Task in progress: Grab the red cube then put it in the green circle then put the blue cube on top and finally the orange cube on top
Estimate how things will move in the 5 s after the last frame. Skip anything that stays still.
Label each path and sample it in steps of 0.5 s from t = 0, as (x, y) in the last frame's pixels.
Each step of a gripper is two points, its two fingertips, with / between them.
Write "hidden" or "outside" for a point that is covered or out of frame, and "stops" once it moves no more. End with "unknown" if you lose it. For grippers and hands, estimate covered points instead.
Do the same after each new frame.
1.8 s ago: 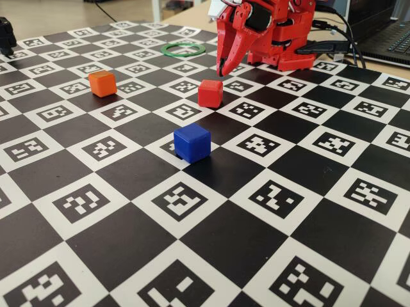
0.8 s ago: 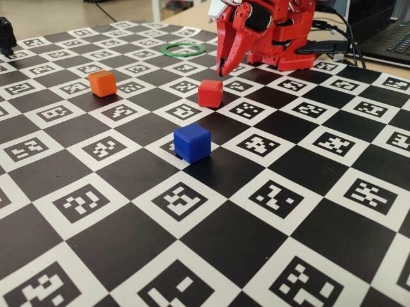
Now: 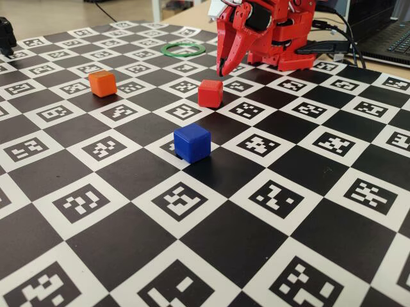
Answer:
red robot gripper: (222, 76)/(218, 75) (222, 76)/(218, 75) (223, 76)/(219, 74) (227, 55)/(225, 53) (230, 15)/(233, 15) (217, 13)/(231, 17) (210, 46)/(227, 44) (211, 92)/(223, 80) (202, 104)/(216, 91) (206, 105)/(216, 92) (214, 103)/(220, 91)

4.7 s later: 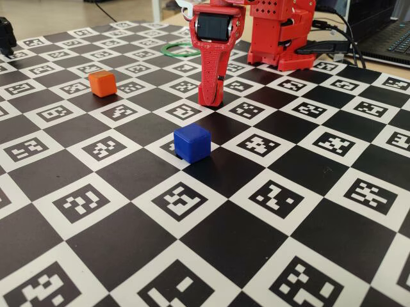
red cube: (211, 93) (218, 90) (192, 35) (170, 10) (168, 5) (176, 12) (179, 27) (181, 37) (182, 42) stops
red robot gripper: (209, 104)/(215, 92) (217, 102)/(224, 90) (184, 45)/(199, 38) (160, 19)/(178, 13) (158, 13)/(176, 7) (168, 19)/(184, 13) (172, 34)/(187, 28) (174, 44)/(189, 37) (175, 49)/(190, 43) (175, 50)/(191, 44) (172, 51)/(194, 45)

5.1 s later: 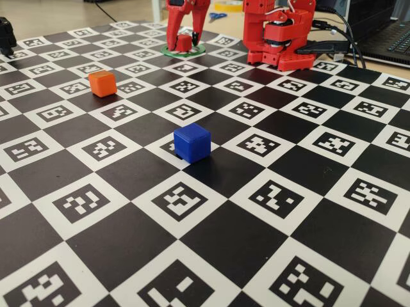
red robot gripper: (171, 51)/(195, 45) (155, 27)/(184, 24) outside outside (137, 28)/(189, 24) (142, 75)/(206, 66) (158, 116)/(217, 97) (157, 143)/(216, 122) (157, 164)/(215, 139) (157, 170)/(211, 142) (167, 168)/(209, 142)

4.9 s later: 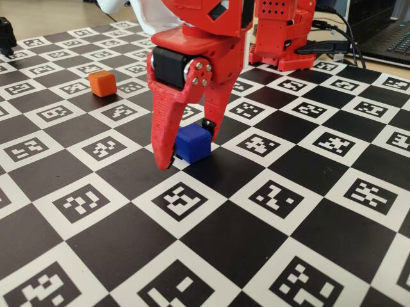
blue cube: (192, 143) (193, 142) (198, 132) (188, 71) (179, 23) (177, 3) (186, 0) (192, 7) (189, 15) (186, 23) (185, 26)
red robot gripper: (164, 169)/(209, 142) (181, 161)/(208, 141) (186, 151)/(211, 131) (178, 86)/(198, 71) (170, 34)/(188, 24) (168, 9)/(185, 2) (181, 7)/(195, 0) (184, 13)/(199, 6) (183, 22)/(196, 15) (181, 30)/(193, 23) (179, 34)/(192, 27)

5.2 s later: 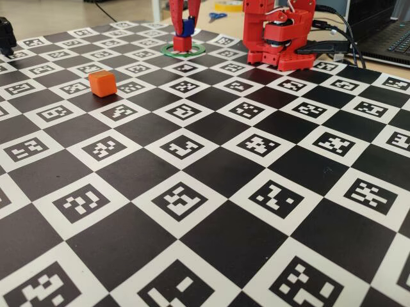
red robot gripper: (179, 35)/(192, 28) (177, 35)/(191, 28) (171, 34)/(193, 28) (167, 19)/(192, 16) outside outside (78, 24)/(128, 20) (74, 46)/(123, 39) (68, 71)/(117, 62) (70, 83)/(118, 73) (72, 89)/(119, 78)

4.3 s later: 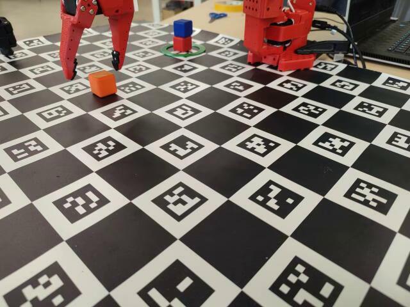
orange cube: (102, 84) (102, 84) (102, 84) (104, 83) (111, 75) (124, 45) (147, 11) (168, 0) (181, 0) (187, 2) (186, 2)
red robot gripper: (70, 80)/(118, 70) (71, 86)/(119, 76) (73, 93)/(120, 82) (83, 96)/(120, 85) (100, 86)/(124, 77) (112, 55)/(137, 48) (136, 18)/(159, 12) (158, 3)/(177, 0) outside (183, 7)/(195, 1) (180, 8)/(193, 1)

